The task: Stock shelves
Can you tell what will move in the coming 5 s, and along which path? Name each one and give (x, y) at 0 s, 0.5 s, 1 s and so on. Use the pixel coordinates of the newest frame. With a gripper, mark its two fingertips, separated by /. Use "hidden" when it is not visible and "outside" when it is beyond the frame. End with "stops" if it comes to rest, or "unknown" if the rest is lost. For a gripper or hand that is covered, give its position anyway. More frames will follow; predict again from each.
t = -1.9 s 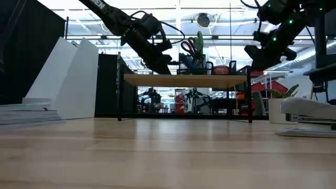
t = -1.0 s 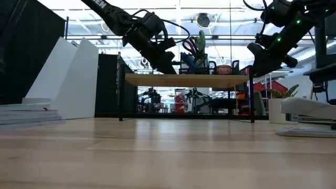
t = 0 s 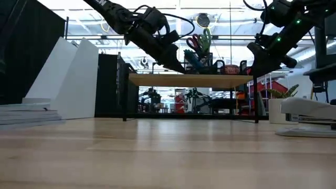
white magazine file holder: (65, 83) (65, 83) (65, 83) (65, 83) (65, 83) (65, 83) (65, 83) (65, 83) (67, 83) (74, 83) (76, 83)
left gripper: (186, 73)/(184, 72) (180, 66)/(178, 66) (169, 56)/(167, 56) (147, 49)/(145, 49) (108, 58)/(106, 58) (88, 59)/(89, 58) (72, 57)/(83, 60) (60, 71)/(72, 76) (69, 84)/(84, 88) (86, 86)/(97, 87) (80, 82)/(88, 80)
right gripper: (251, 77)/(254, 77) (251, 73)/(254, 73) (248, 63)/(252, 64) (237, 45)/(240, 50) (210, 33)/(212, 40) (187, 60)/(190, 68) (174, 73)/(177, 80) (171, 71)/(175, 79) (171, 70)/(174, 78) (171, 69)/(174, 78) (174, 77)/(177, 85)

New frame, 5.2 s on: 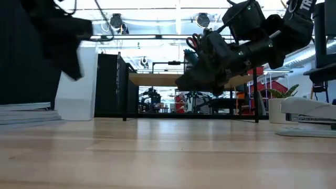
Yellowstone notebook: (18, 106) (18, 106) (20, 107) (26, 109) (35, 110) (35, 110) (35, 110) (36, 113) (38, 117) (38, 119) (38, 121)
left gripper: (76, 80)/(82, 77) (25, 81)/(33, 80) (0, 96)/(1, 95) (10, 104)/(12, 103) (31, 102)/(37, 101) (28, 90)/(33, 89) (0, 93)/(0, 92) (0, 104)/(0, 103) (0, 103)/(2, 103) (1, 104)/(6, 103) (0, 108)/(6, 107)
right gripper: (175, 81)/(178, 88) (177, 78)/(179, 87) (180, 75)/(181, 84) (183, 74)/(182, 83) (182, 76)/(182, 84) (172, 84)/(174, 88) (119, 83)/(123, 97) (71, 88)/(72, 107) (72, 90)/(73, 107) (92, 96)/(91, 110) (96, 99)/(96, 112)

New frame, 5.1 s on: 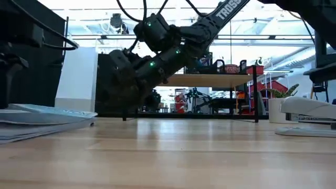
Yellowstone notebook: (38, 121) (38, 119) (38, 118) (38, 116) (37, 113) (37, 111) (39, 106) (47, 92) (47, 78) (45, 64) (45, 40)
left gripper: (0, 109)/(6, 108) (0, 109)/(5, 108) (0, 109)/(4, 108) (0, 109)/(3, 107) (2, 108)/(8, 107) (3, 108)/(10, 107) (4, 89)/(12, 85) (1, 82)/(9, 75) (15, 63)/(20, 56) (34, 40)/(35, 32) (41, 14)/(42, 11)
right gripper: (97, 100)/(96, 112) (89, 101)/(95, 114) (82, 102)/(94, 116) (74, 100)/(90, 116) (63, 88)/(78, 106) (60, 89)/(70, 99) (64, 91)/(67, 92) (77, 75)/(80, 77) (79, 58)/(82, 60) (77, 41)/(79, 43) (77, 27)/(79, 28)

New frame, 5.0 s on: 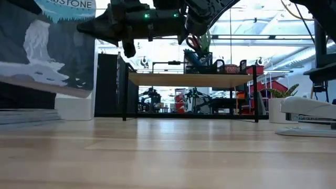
Yellowstone notebook: (45, 40) (46, 31) (49, 30) (64, 27) (96, 23) (89, 28) (82, 33) (79, 47) (80, 53) (80, 48) (83, 46)
left gripper: (41, 14)/(42, 11) (49, 7)/(50, 5) (56, 13)/(58, 10) (70, 15)/(72, 12) (95, 11)/(97, 8) (91, 15)/(93, 13) (88, 20)/(89, 18) (83, 37)/(85, 35) (82, 44)/(84, 42) (80, 39)/(82, 37) (82, 37)/(84, 36)
right gripper: (77, 27)/(79, 28) (77, 20)/(79, 22) (96, 20)/(100, 26) (130, 30)/(135, 38) (185, 55)/(189, 59) (190, 60)/(194, 65) (195, 66)/(198, 71) (195, 65)/(198, 69) (197, 69)/(201, 72) (197, 68)/(200, 72) (196, 65)/(199, 70)

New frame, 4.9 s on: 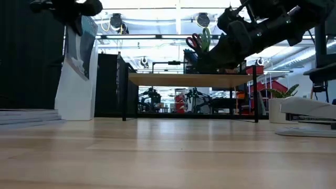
Yellowstone notebook: (81, 45) (87, 51) (86, 64) (81, 77) (76, 82) (76, 82) (77, 82) (78, 82) (79, 81) stops
left gripper: (80, 36)/(82, 35) (87, 40)/(89, 39) (84, 56)/(86, 56) (78, 66)/(80, 66) (75, 73)/(77, 73) (70, 72)/(78, 75) (65, 66)/(80, 72) (68, 59)/(81, 64) (73, 55)/(84, 59) (76, 52)/(81, 53) (73, 52)/(75, 52)
right gripper: (196, 65)/(199, 70) (195, 66)/(198, 71) (192, 63)/(195, 70) (191, 63)/(195, 69) (191, 63)/(195, 69) (191, 63)/(194, 69) (191, 62)/(194, 68) stops

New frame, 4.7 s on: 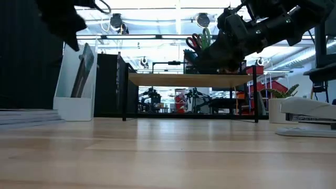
white magazine file holder: (76, 83) (76, 83) (76, 83) (76, 83) (76, 83) (80, 83) (85, 83) stops
left gripper: (77, 51)/(79, 50) (70, 53)/(73, 52) (66, 56)/(68, 56) (71, 66)/(74, 65) (74, 75)/(77, 74) (83, 79)/(87, 78) (85, 75)/(88, 74) (67, 69)/(70, 68) (31, 76)/(32, 76) (0, 88)/(0, 88) outside
right gripper: (191, 61)/(194, 67) (190, 59)/(193, 65) (189, 58)/(192, 65) (190, 67)/(192, 74) (187, 75)/(188, 82) (186, 75)/(187, 80) (186, 75)/(187, 80) (186, 74)/(187, 80) (176, 67)/(177, 79) (148, 64)/(151, 81) (95, 83)/(108, 96)

